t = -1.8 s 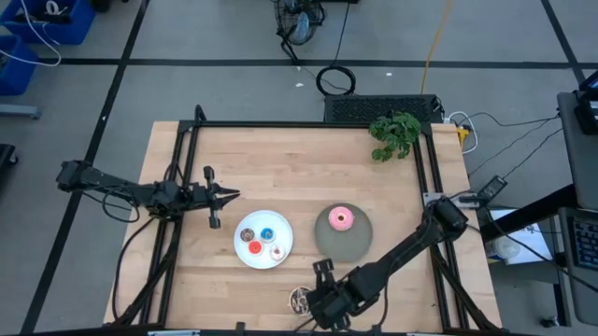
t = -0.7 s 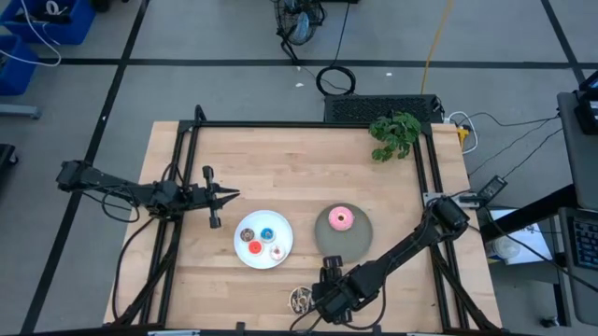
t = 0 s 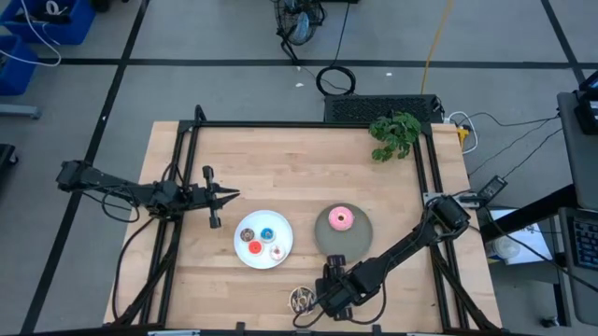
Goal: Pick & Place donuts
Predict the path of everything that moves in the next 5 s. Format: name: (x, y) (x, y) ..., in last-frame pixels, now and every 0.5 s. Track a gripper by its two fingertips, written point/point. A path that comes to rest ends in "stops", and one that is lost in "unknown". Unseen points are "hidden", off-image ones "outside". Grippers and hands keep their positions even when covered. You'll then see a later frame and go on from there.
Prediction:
large blue donut: hidden hidden hidden (348, 249) (353, 243) (358, 239) stops
robot's right gripper: (329, 298)/(327, 284) (330, 291)/(330, 290) (341, 279)/(341, 278) (353, 240)/(353, 239) (360, 235)/(360, 234) (357, 235)/(357, 233) (356, 235)/(356, 233) (357, 236)/(358, 233) (358, 238)/(361, 229) (354, 238)/(357, 228) (322, 244)/(322, 236)

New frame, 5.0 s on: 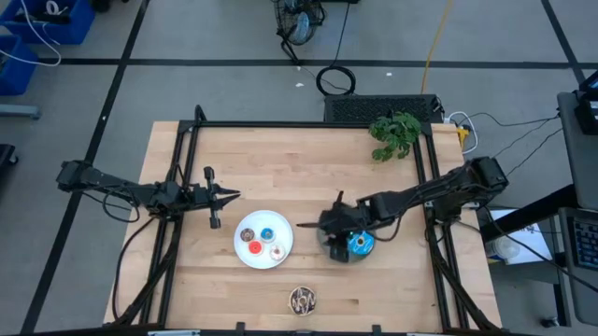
large chocolate donut with white stripes: (302, 301) (302, 301) (302, 301) (302, 301) (302, 301) (303, 296) (306, 288) (309, 280) (320, 251) (331, 240) (332, 240)
robot's right gripper: (322, 244)/(322, 236) (320, 255)/(320, 254) (303, 282)/(303, 282) (295, 288)/(294, 286) (293, 300)/(290, 285) (298, 303)/(294, 289) (298, 301)/(295, 290) (298, 288)/(298, 287) (317, 246)/(317, 245) (330, 233)/(330, 233) (328, 237)/(328, 237)

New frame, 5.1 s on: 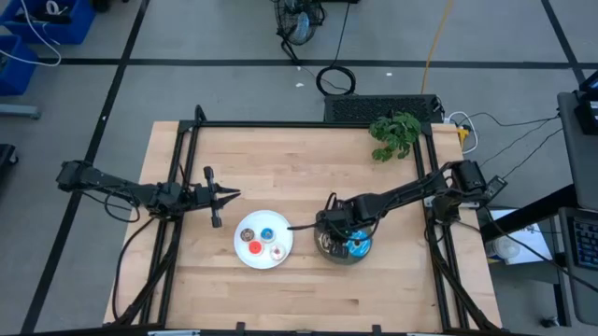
robot's right gripper: (329, 237)/(329, 236) (322, 242)/(322, 242) (327, 243)/(327, 242) (328, 246)/(329, 241) (330, 242)/(332, 231) (328, 241)/(330, 230) (329, 238)/(331, 227) (339, 215)/(341, 208) (358, 213)/(358, 213) (374, 205)/(374, 205) (384, 199)/(384, 199)

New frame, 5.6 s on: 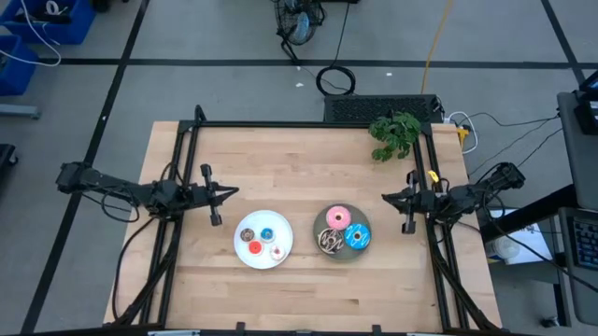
robot's left gripper: (241, 189)/(241, 190) (243, 194)/(243, 194) (243, 194)/(243, 194) (235, 200)/(235, 200) stops

